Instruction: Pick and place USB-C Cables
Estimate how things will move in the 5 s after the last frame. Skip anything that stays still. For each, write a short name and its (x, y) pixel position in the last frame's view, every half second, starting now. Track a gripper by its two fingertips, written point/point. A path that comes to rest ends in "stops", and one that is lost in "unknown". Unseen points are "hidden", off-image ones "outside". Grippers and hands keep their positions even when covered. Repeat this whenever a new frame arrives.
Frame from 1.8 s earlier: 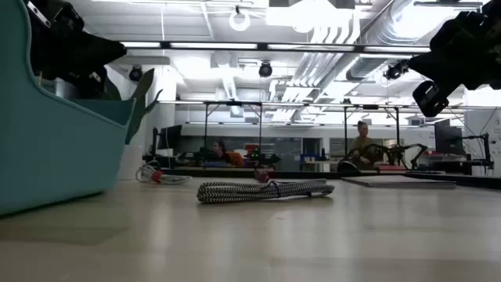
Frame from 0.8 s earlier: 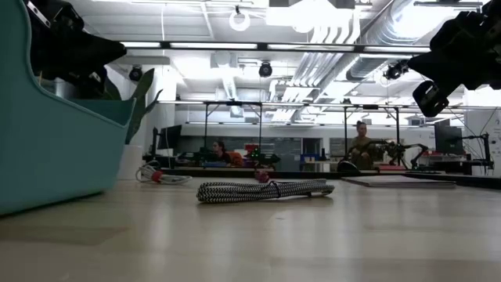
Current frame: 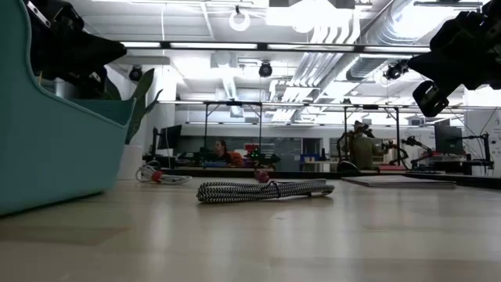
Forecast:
robot's left gripper: (129, 39)/(129, 39) (129, 39)/(128, 39) (129, 39)/(129, 39) (129, 39)/(129, 39) (129, 39)/(128, 39) (129, 39)/(129, 39) (129, 39)/(129, 39) (119, 39)/(119, 39) (120, 40)/(118, 39) (131, 52)/(113, 34) (142, 21)/(134, 3)

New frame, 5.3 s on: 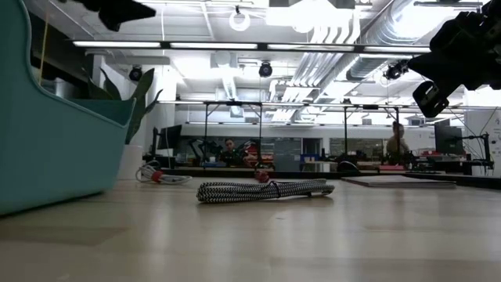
white cable with red tie: (163, 175) (163, 175) (163, 175) (163, 175) (163, 175) (163, 175) (163, 175) (163, 175) (163, 175) (160, 176) (190, 115)
robot's left gripper: (160, 3)/outside (178, 25)/(176, 14) (186, 105)/(191, 99) (180, 145)/(188, 142) (182, 156)/(176, 160) (184, 160)/(176, 163) (186, 160)/(177, 162) (182, 166)/(173, 170) (180, 172)/(170, 177) (173, 175)/(172, 175) (221, 133)/(221, 133)

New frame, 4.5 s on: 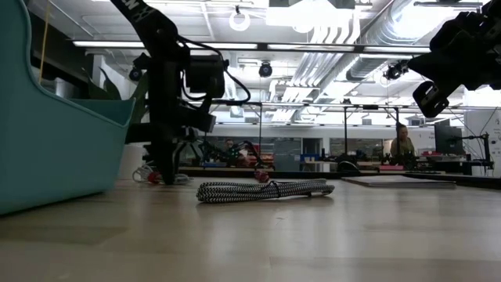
white cable with red tie: (160, 176) (190, 115) (220, 53) (217, 4) (191, 2) (148, 2) (86, 2) hidden hidden hidden hidden
robot's left gripper: (173, 175)/(172, 175) (221, 133)/(221, 133) (274, 28)/(274, 28) outside outside outside outside outside outside outside outside

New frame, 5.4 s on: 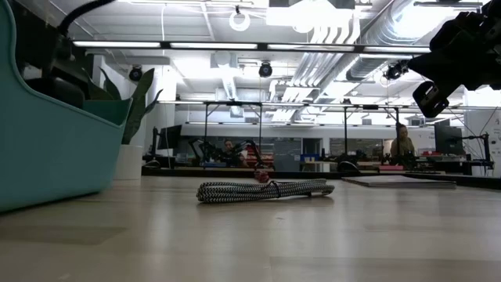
robot's left gripper: outside (31, 91)/outside outside outside outside outside outside stops
robot's right gripper: (408, 67)/(408, 67) (408, 67)/(408, 67) (408, 67)/(408, 67) (408, 67)/(408, 67) (408, 67)/(408, 67) (408, 67)/(408, 67) (408, 67)/(408, 67) (395, 60)/(395, 60) (397, 12)/(397, 12) outside outside

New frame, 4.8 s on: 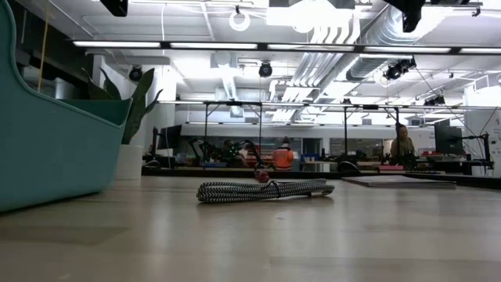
robot's right gripper: outside outside/(364, 7) outside outside outside outside outside outside (413, 98)/(413, 99) (288, 39)/(288, 39) (244, 40)/(244, 40)

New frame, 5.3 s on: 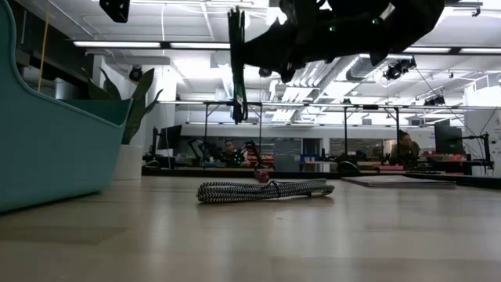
black cable with green tie: (238, 65) (277, 46) (273, 35) (252, 8) (251, 9) (249, 9) (246, 11) (246, 17) (246, 19) (234, 17) (217, 13)
robot's left gripper: outside outside outside (227, 12)/outside (248, 15)/outside (250, 26)/outside (262, 27)/outside (264, 16)/(264, 14) (264, 17)/(264, 17) (261, 22)/(261, 21) outside
robot's right gripper: (234, 53)/(234, 53) (275, 41)/(275, 41) (270, 31)/(270, 31) outside outside outside outside outside (245, 4)/(244, 12) (251, 6)/(250, 28) (281, 22)/(282, 37)

